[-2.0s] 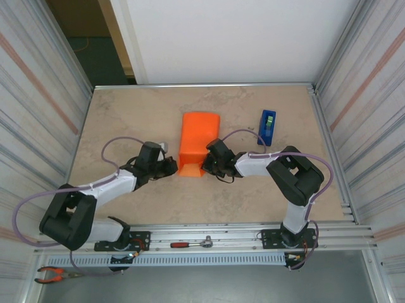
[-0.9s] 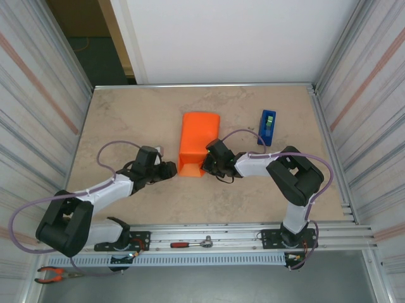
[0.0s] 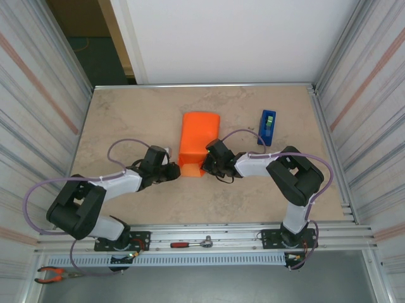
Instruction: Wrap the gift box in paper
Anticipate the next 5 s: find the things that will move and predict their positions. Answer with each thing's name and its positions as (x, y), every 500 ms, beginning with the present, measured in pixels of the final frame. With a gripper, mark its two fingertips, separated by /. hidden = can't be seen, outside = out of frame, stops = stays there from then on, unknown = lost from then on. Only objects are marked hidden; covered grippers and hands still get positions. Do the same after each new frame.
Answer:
robot's left gripper: (177, 171)/(179, 171) (184, 165)/(184, 165) (192, 162)/(192, 161) (192, 162)/(197, 160) (193, 162)/(199, 160) (181, 156)/(187, 153) (184, 165)/(184, 165) (192, 169)/(192, 169) (194, 171)/(194, 171) (193, 166)/(193, 166) (192, 164)/(192, 164)

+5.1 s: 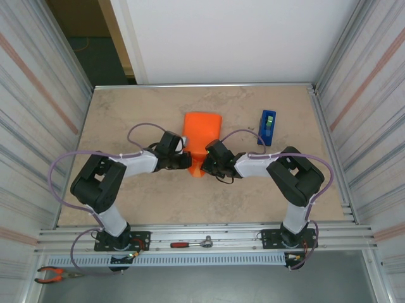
robot's left gripper: (191, 162)/(191, 162) (189, 163)/(189, 163) (174, 143)/(180, 141) (179, 141)/(187, 138) (184, 146)/(189, 144) (177, 144)/(188, 141) (165, 150)/(182, 147) (166, 156)/(184, 154) (171, 162)/(188, 160) (170, 162)/(188, 159) (170, 156)/(188, 153)
robot's right gripper: (205, 167)/(205, 167) (205, 167)/(205, 167) (211, 162)/(212, 162) (230, 149)/(230, 149) (222, 146)/(222, 146) (228, 153)/(228, 153) (217, 166)/(218, 167) (214, 165)/(215, 165) (213, 172)/(214, 172) (212, 173)/(218, 176) (210, 173)/(217, 176)

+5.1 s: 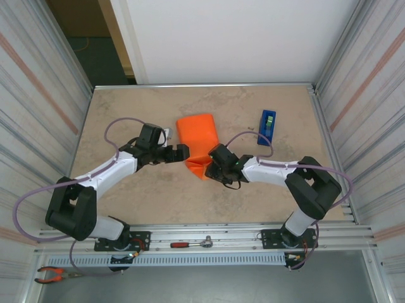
robot's left gripper: (170, 156)/(188, 153) (169, 156)/(187, 154) (170, 157)/(188, 155) (173, 163)/(188, 160) (182, 184)/(189, 184) (194, 189)/(198, 190) (200, 175)/(203, 176) (200, 166)/(202, 166) (199, 162)/(202, 162) (191, 137)/(203, 141) (192, 139)/(192, 139)
robot's right gripper: (209, 173)/(216, 175) (207, 173)/(213, 175) (208, 174)/(212, 175) (209, 175)/(209, 175) (209, 169)/(209, 169) (207, 165)/(207, 165) (206, 165)/(209, 167) (217, 171)/(217, 172) (203, 166)/(204, 166) (205, 162)/(205, 163) (205, 161)/(206, 162)

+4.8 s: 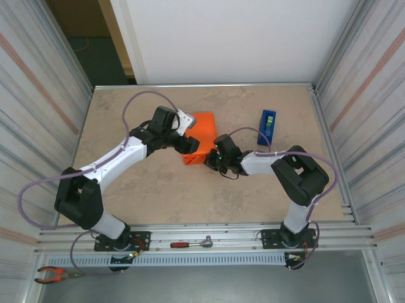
robot's left gripper: (186, 137)/(197, 144) (196, 146)/(197, 146) (193, 150)/(193, 150) (193, 150)/(193, 150) (194, 149)/(194, 149) (194, 153)/(194, 153) (189, 144)/(195, 145) (192, 151)/(202, 162) (187, 148)/(197, 161) (191, 144)/(199, 155) (191, 144)/(198, 154)

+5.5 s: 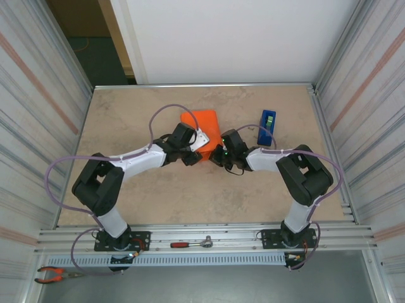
robot's left gripper: (191, 145)/(198, 155) (191, 144)/(200, 158) (192, 142)/(200, 157) (194, 141)/(201, 152) (195, 140)/(201, 150) (189, 138)/(202, 153) (188, 128)/(201, 147) (193, 135)/(200, 156) (197, 139)/(202, 159) (197, 138)/(202, 154) (198, 136)/(203, 154)
robot's right gripper: (210, 157)/(211, 158) (211, 154)/(212, 154) (211, 154)/(211, 154) (211, 154)/(211, 154) (214, 152)/(214, 152) stops

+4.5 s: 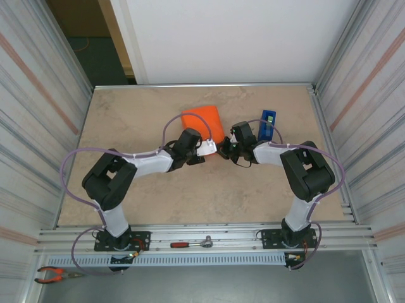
robot's right gripper: (215, 150)/(215, 151) (215, 151)/(215, 151) (215, 151)/(215, 151) (215, 151)/(215, 151) (239, 143)/(240, 143) (276, 120)/(280, 129) (272, 126)/(275, 133) (268, 125)/(270, 130) (268, 127)/(270, 131) (269, 129)/(270, 129) (269, 127)/(269, 127)

